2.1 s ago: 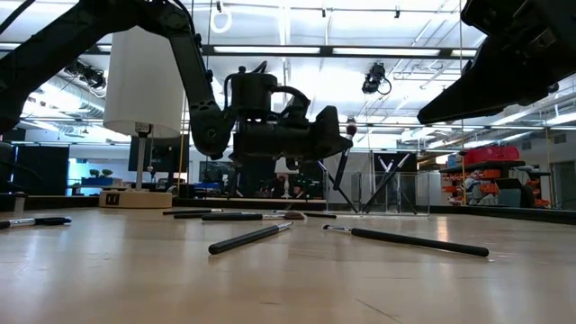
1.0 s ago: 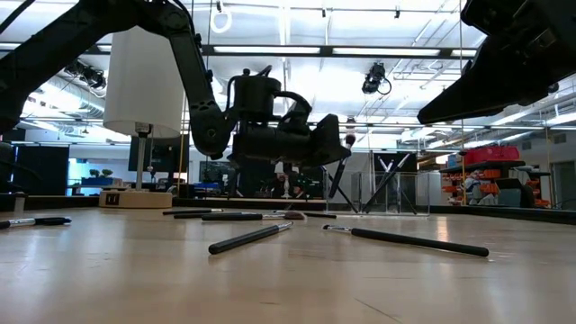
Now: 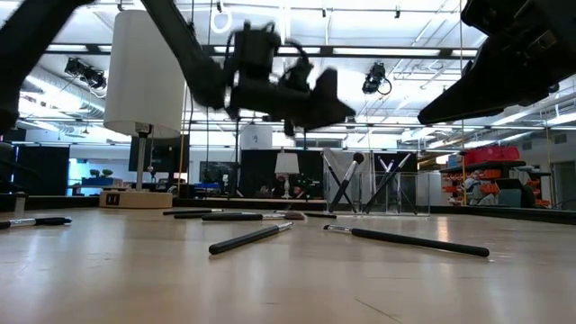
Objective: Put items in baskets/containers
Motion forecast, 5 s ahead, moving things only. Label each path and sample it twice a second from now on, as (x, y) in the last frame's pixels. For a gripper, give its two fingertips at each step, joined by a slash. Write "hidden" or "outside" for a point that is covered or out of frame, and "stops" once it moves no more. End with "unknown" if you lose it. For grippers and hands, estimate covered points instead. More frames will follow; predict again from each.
large brown-bristled makeup brush: (254, 217) (254, 217) (254, 217) (256, 213) (262, 204) (267, 194) (290, 112) (306, 55) (311, 37) (317, 19) (374, 33)
robot's left gripper: (347, 119)/(356, 113) (293, 94)/(297, 91) (276, 158)/(281, 157) (261, 199)/(265, 199) (261, 232)/(263, 233) (272, 196)/(273, 196) (306, 110)/(306, 108) (322, 35)/(322, 32) (327, 14)/(327, 11) (327, 15)/(327, 12) (324, 67)/(327, 53)
robot's right gripper: (421, 118)/(419, 120) (421, 119)/(420, 121) (420, 116)/(419, 119) (418, 115)/(417, 118) (417, 115)/(416, 118) (424, 109)/(421, 114) (390, 111)/(391, 116) (343, 28)/(347, 49) outside/(339, 1) outside (381, 11)/(382, 12)

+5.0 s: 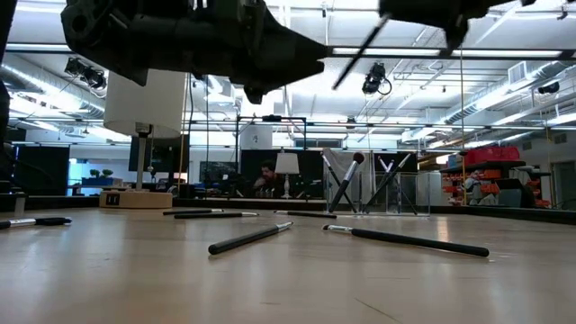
large brown-bristled makeup brush: (374, 33) (413, 108) (416, 156) (411, 173) (404, 179) (400, 182) stops
thin black makeup brush: (216, 215) (216, 215) (216, 215) (216, 215) (216, 215) (216, 215) (216, 215) (217, 215) (218, 214) (222, 215) (236, 216)
robot's left gripper: (324, 67)/(327, 53) (324, 69)/(328, 54) (324, 70)/(328, 55) (324, 70)/(328, 55) (324, 73)/(327, 58) (324, 73)/(327, 58) (323, 78)/(326, 65) (272, 177)/(281, 176) (249, 214)/(261, 218) (258, 227)/(260, 228) (268, 214)/(268, 214)
robot's right gripper: (381, 11)/(382, 12) (409, 99)/(410, 100) (409, 149)/(410, 150) (404, 160)/(409, 161) (394, 141)/(407, 144) (385, 81)/(390, 92) (417, 76)/(412, 90) (411, 147)/(411, 155) (403, 136)/(403, 144) stops

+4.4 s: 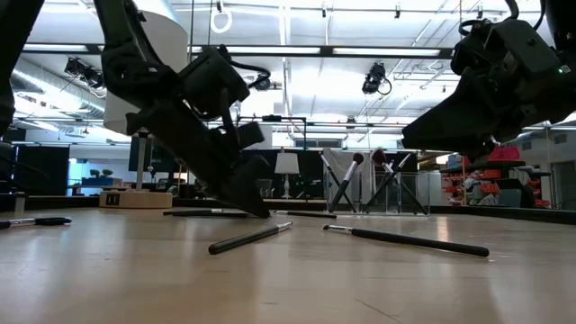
thin black makeup brush: (220, 214) (233, 216) (247, 218) (253, 219) (253, 219) (254, 219) (256, 199) (294, 107) (325, 38) (328, 35) (349, 34)
robot's left gripper: (257, 225)/(261, 226) (264, 221)/(265, 221) (306, 145)/(306, 145) (296, 162)/(298, 161) (260, 219)/(261, 222) (266, 243)/(266, 243) (282, 202)/(282, 202) (320, 96)/(320, 95) (350, 23)/(350, 21) stops
robot's right gripper: (403, 135)/(403, 144) (403, 135)/(402, 143) (400, 129)/(400, 138) (395, 130)/(395, 139) (395, 131)/(396, 139) (395, 131)/(396, 140) (396, 131)/(396, 140) (388, 108)/(387, 119) (359, 20)/(355, 38) (358, 5)/(356, 14) (358, 14)/(358, 15)

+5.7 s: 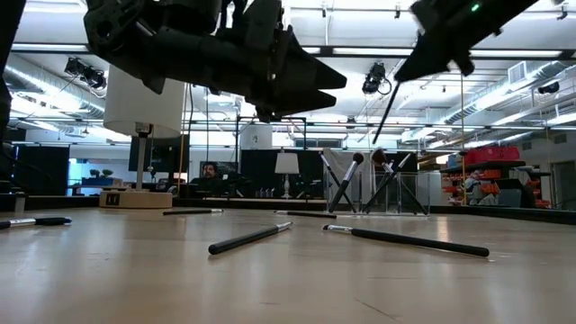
thin black makeup brush: (389, 107) (380, 153) (371, 170) (371, 173) (373, 174) (380, 184) stops
robot's left gripper: (336, 101)/(345, 83) (337, 101)/(345, 84) (337, 101)/(345, 84) (337, 101)/(345, 84) (337, 100)/(345, 83) (337, 101)/(345, 85) (337, 101)/(345, 84) (265, 130)/(276, 126) (203, 171)/(220, 176) (188, 203)/(204, 203) (196, 213)/(208, 214)
robot's right gripper: (396, 79)/(396, 79) (374, 137)/(374, 138) (370, 147)/(371, 147) (370, 147)/(371, 148) (371, 148)/(376, 151) (362, 149)/(372, 154) (364, 89)/(371, 97) (396, 62)/(391, 77) (423, 113)/(420, 125) (414, 105)/(411, 118) (406, 107)/(404, 119)

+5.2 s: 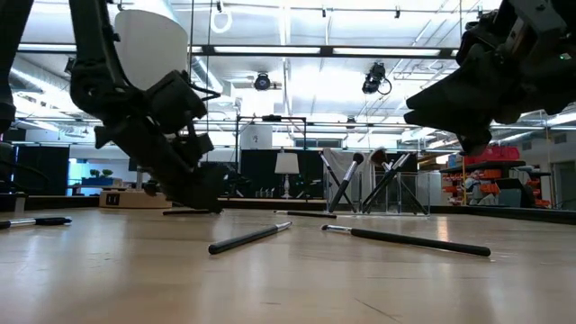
thin black makeup brush: (193, 212) (208, 186) (224, 160) (278, 67) (333, 135) (362, 248) hidden hidden hidden hidden hidden
black eyeshadow brush: (407, 240) (407, 240) (407, 240) (407, 240) (404, 236) (398, 232) (393, 231) (392, 230) (408, 226) (431, 220) hidden
robot's left gripper: (204, 223)/(213, 224) (213, 224)/(213, 224) (263, 160)/(263, 159) (315, 47)/(315, 46) outside (318, 32)/(318, 32) (262, 99)/(262, 99) (288, 131)/(289, 130) (297, 121)/(298, 119) (300, 118)/(304, 108) outside
robot's right gripper: (406, 107)/(404, 119) (409, 105)/(406, 118) (402, 83)/(397, 96) (374, 77)/(372, 95) (298, 26)/(306, 43) (367, 92)/(363, 100) (443, 206)/(410, 203) (401, 219)/(389, 215) (409, 255)/(407, 254) (394, 149)/(394, 149) outside

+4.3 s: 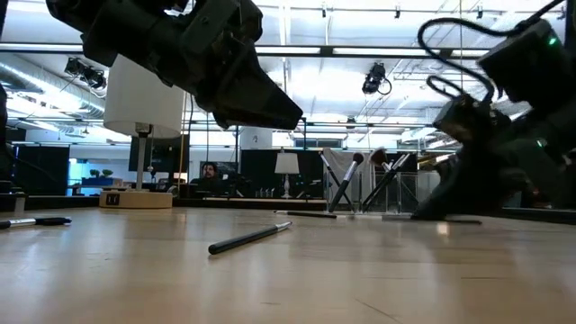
black eyeshadow brush: (431, 220) hidden hidden hidden hidden (338, 106) (333, 144) (329, 159) (328, 170) (332, 179) (334, 183)
robot's left gripper: (296, 125)/(300, 117) (330, 51)/(339, 34) outside outside outside (341, 96)/(342, 96) (336, 136)/(337, 135) (328, 144)/(335, 142) (328, 105)/(337, 99) (273, 136)/(277, 136) (132, 171)/(135, 169)
robot's right gripper: (412, 216)/(412, 216) (395, 13)/(395, 13) outside outside (395, 51)/(392, 58) (416, 131)/(417, 140) (415, 129)/(415, 139) (414, 128)/(415, 138) (414, 127)/(415, 138) (419, 142)/(419, 152) (420, 143)/(420, 152)

